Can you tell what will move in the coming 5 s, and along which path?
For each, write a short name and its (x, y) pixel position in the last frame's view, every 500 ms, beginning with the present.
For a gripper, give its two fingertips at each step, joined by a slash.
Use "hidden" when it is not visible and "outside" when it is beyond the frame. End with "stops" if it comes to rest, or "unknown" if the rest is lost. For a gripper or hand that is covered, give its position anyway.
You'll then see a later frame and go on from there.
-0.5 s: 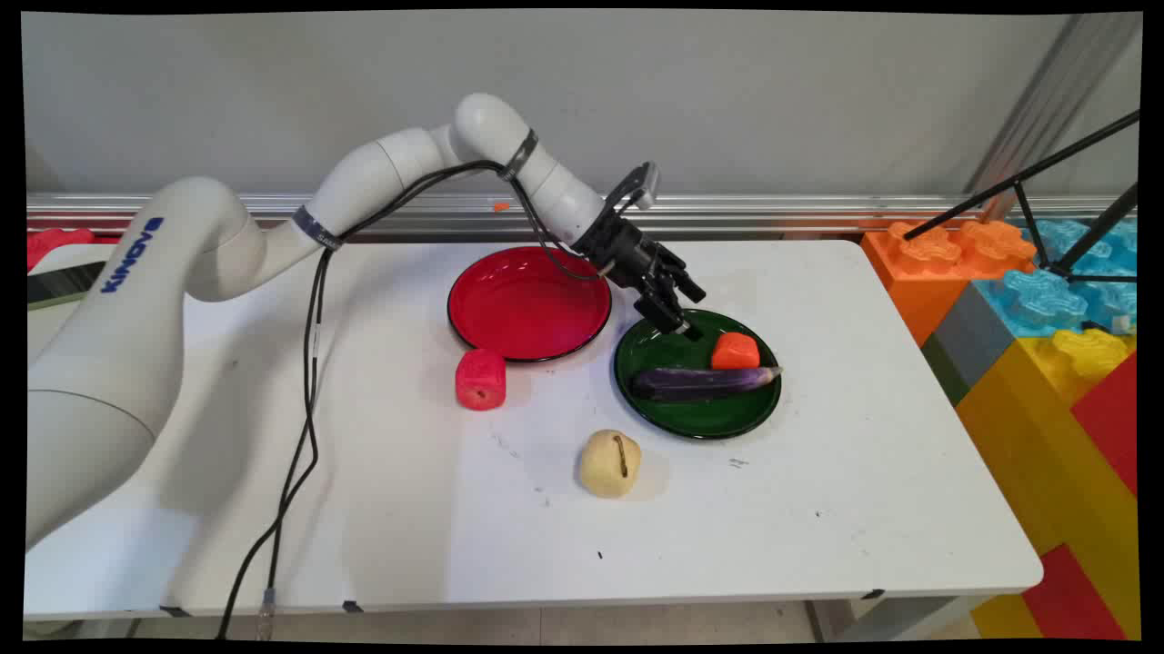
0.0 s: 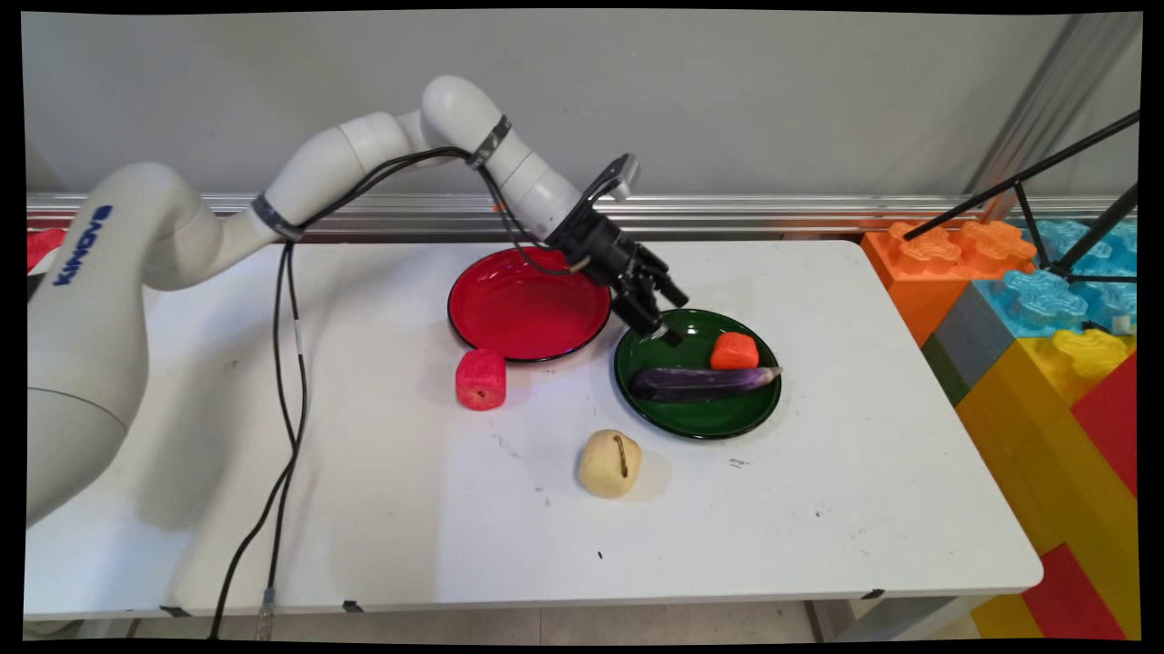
purple eggplant: (702, 381) (702, 381) (702, 381) (702, 381) (703, 379) (706, 372) (711, 357) (703, 340) (644, 358) (578, 379) (497, 411)
black robot gripper: (660, 332)/(684, 302) (659, 355)/(682, 323) (658, 378)/(680, 345) (664, 388)/(686, 353) (670, 391)/(691, 358) (677, 380)/(693, 354) (679, 363)/(693, 336) (668, 349)/(681, 324) (605, 369)/(620, 343) (536, 391)/(553, 364) (456, 421)/(476, 393)

